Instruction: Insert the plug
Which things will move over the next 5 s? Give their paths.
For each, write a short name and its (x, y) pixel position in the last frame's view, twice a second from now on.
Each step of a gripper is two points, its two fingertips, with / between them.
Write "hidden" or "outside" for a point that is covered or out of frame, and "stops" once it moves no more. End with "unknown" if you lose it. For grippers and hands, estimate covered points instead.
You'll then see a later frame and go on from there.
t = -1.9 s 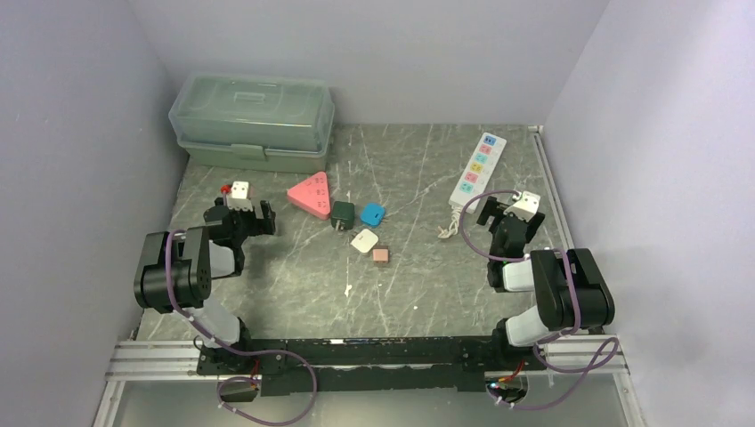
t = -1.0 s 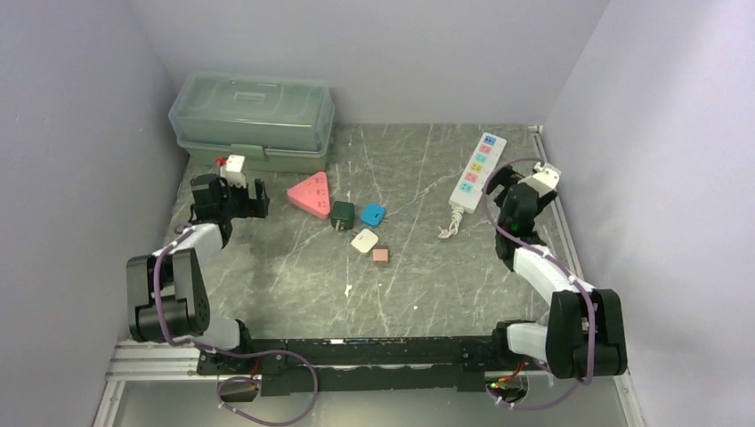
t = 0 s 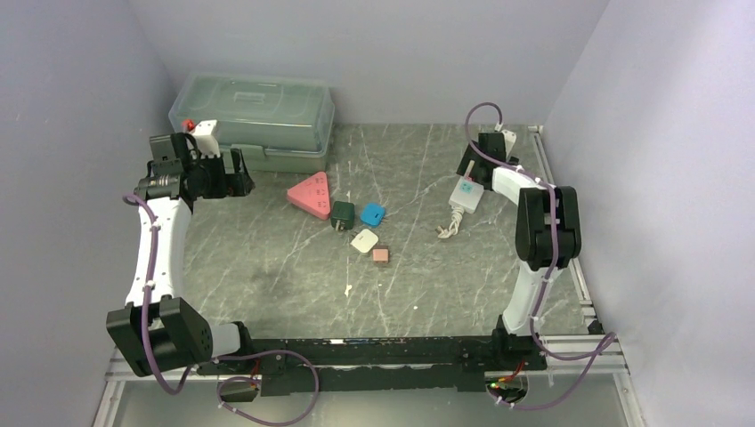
white power strip with colored sockets: (478, 172) (478, 172) (478, 172) (449, 173) (405, 207) (390, 246) (379, 279) (376, 286) stops
robot's left gripper: (220, 186)/(253, 184) (224, 187)/(256, 185) (222, 182)/(255, 181) (222, 182)/(255, 183) (225, 187)/(257, 190) (225, 189)/(257, 192) (225, 189)/(257, 192) (223, 187)/(256, 191) (226, 188)/(258, 191) (234, 191)/(264, 194) (240, 198)/(269, 202)
robot's right gripper: (467, 172)/(495, 183) (464, 168)/(491, 178) (463, 172)/(488, 179) (437, 177)/(462, 177) (406, 220)/(417, 196) (396, 278)/(395, 249) (387, 298)/(386, 269) (385, 303)/(384, 275) (380, 300)/(382, 268) (356, 230)/(374, 201) (336, 209)/(356, 189)

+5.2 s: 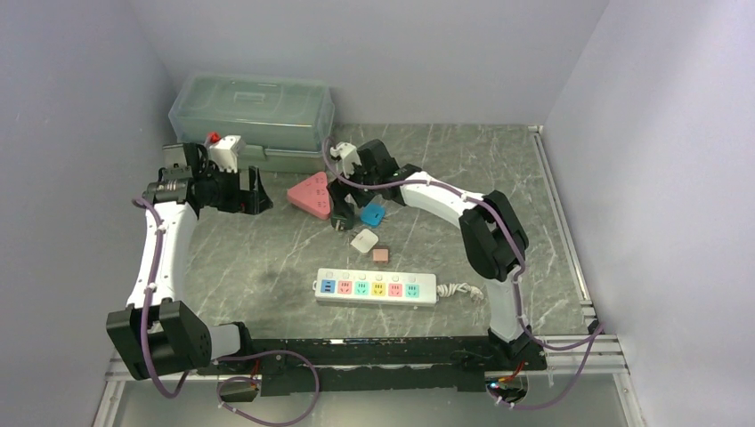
dark green cube plug: (342, 215) (342, 215) (340, 211) (331, 199) (305, 187) (285, 184) (284, 187) (291, 212) (296, 219) (295, 229) (295, 231)
robot's left gripper: (243, 199)/(272, 203) (246, 202)/(274, 206) (252, 204)/(280, 211) (262, 191)/(284, 219) (271, 180)/(289, 221) (273, 167)/(292, 208) (278, 177)/(289, 204) (289, 192)/(296, 223) (297, 203)/(299, 228) (297, 218)/(297, 239) (297, 219)/(297, 239)
robot's right gripper: (334, 213)/(353, 193) (332, 224)/(350, 205) (339, 222)/(353, 209) (324, 203)/(341, 190) (299, 190)/(318, 179) (271, 189)/(293, 178) (266, 195)/(293, 180) (319, 178)/(325, 160) (320, 225)/(306, 200) (307, 230)/(299, 203) (308, 236)/(297, 200)

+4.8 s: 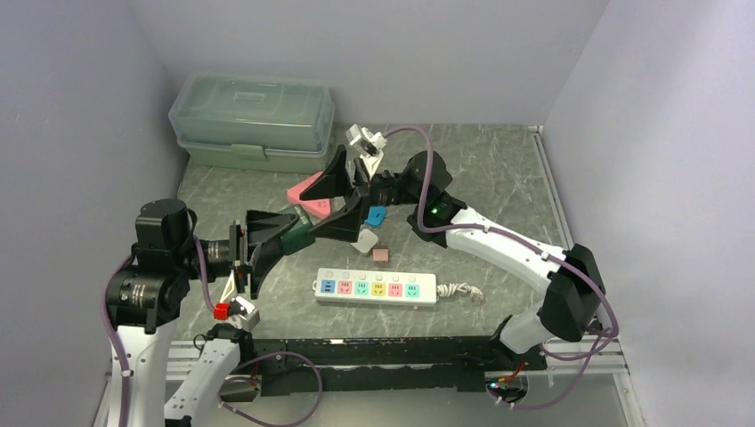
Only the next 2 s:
dark green cube plug: (295, 230) (296, 232) (302, 231) (348, 255) (381, 317)
robot's left gripper: (297, 218)/(297, 239) (297, 219)/(298, 239) (299, 215)/(299, 247) (312, 233)/(303, 273) (321, 252)/(313, 282)
robot's right gripper: (307, 230)/(300, 196) (306, 257)/(288, 220) (308, 244)/(301, 223) (352, 268)/(356, 256) (393, 343)/(403, 335)

